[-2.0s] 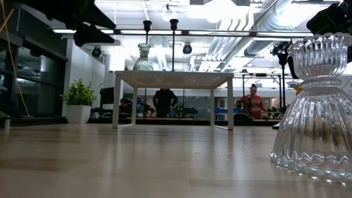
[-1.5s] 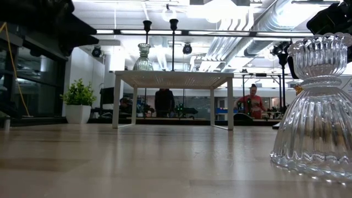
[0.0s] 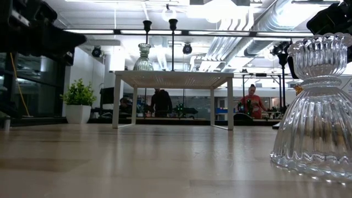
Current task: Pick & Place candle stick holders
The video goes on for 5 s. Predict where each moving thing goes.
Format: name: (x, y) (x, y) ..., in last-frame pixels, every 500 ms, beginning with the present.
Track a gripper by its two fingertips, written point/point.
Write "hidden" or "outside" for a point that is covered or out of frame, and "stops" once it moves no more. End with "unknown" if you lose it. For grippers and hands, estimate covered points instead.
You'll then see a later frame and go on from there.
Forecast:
robot's left gripper: (85, 42)/(85, 42) (85, 51)/(85, 51) stops
robot's right gripper: (286, 49)/(286, 49) (286, 49)/(286, 49) (286, 48)/(286, 48) (286, 48)/(286, 48) (286, 48)/(286, 48) (286, 49)/(286, 49) (277, 52)/(277, 52) (269, 57)/(269, 57) (275, 71)/(275, 71) (278, 85)/(283, 86) (277, 85)/(286, 87)

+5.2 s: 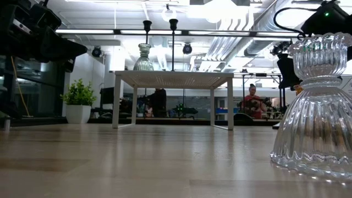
tall black metal candlestick: (284, 91) (284, 91) (284, 91) (277, 79) (265, 58) (242, 36) (219, 29) (206, 34) (200, 40) (198, 42) (197, 44)
robot's right gripper: (279, 87)/(290, 88) (273, 85)/(283, 86) (277, 84)/(280, 84) (277, 84)/(278, 85) (262, 56)/(262, 56) (235, 28)/(235, 28) (212, 18)/(212, 18) (201, 27)/(201, 28) (194, 35)/(194, 35) (193, 37)/(193, 37) (192, 41)/(192, 41)

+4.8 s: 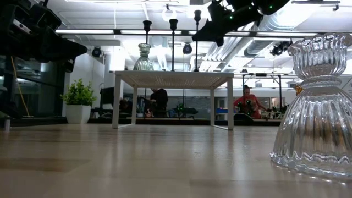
robot's right gripper: (192, 39)/(192, 39) (192, 42)/(192, 42) (192, 43)/(193, 44) (192, 43)/(193, 44) (191, 41)/(194, 44) (199, 36)/(203, 41) (219, 27)/(222, 34) (258, 4)/(250, 20) (301, 12)/(286, 35) (313, 38)/(301, 57) (350, 81)/(338, 93)

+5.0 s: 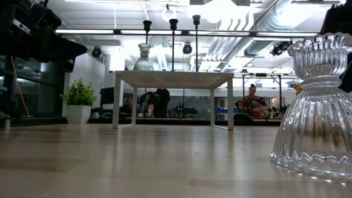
amber glass candle holder: (305, 109) (304, 109) (301, 109) (301, 109) (301, 109) (299, 107) (287, 95) (261, 69) (220, 38) (191, 40) (178, 52)
robot's right gripper: (350, 81)/(338, 93) (334, 111)/(327, 117) (306, 98)/(301, 103) (305, 101)/(300, 106) (292, 101)/(290, 105) (292, 102)/(290, 105) (287, 99)/(286, 102) (248, 56)/(248, 63) (212, 24)/(216, 30) (179, 33)/(185, 37) (169, 51)/(176, 53)

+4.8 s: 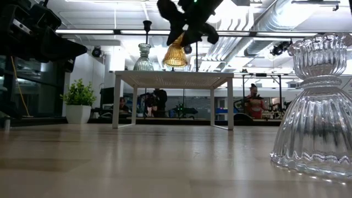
amber glass candle holder: (177, 49) (179, 58) (177, 59) (175, 59) stops
robot's right gripper: (169, 44)/(175, 47) (173, 55)/(179, 58) (170, 58)/(176, 60) (171, 59)/(178, 61) (168, 61)/(174, 63) (166, 61)/(174, 64) (165, 61)/(174, 64) (164, 60)/(179, 64) (163, 59)/(178, 62) (165, 56)/(180, 60) (172, 42)/(187, 47)

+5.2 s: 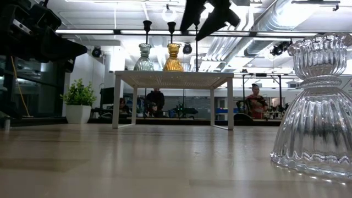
clear glass candle holder: (321, 106) (321, 106) (321, 106) (321, 106) (321, 106) (321, 106) (321, 106) (321, 106) (321, 106) (315, 104) (308, 99)
robot's right gripper: (181, 33)/(195, 40) (255, 7)/(254, 29) outside outside outside/(312, 82) (343, 64)/(291, 93) (336, 68)/(291, 92) (328, 71)/(295, 89) (327, 71)/(295, 89) (316, 70)/(290, 86) (303, 70)/(287, 83)

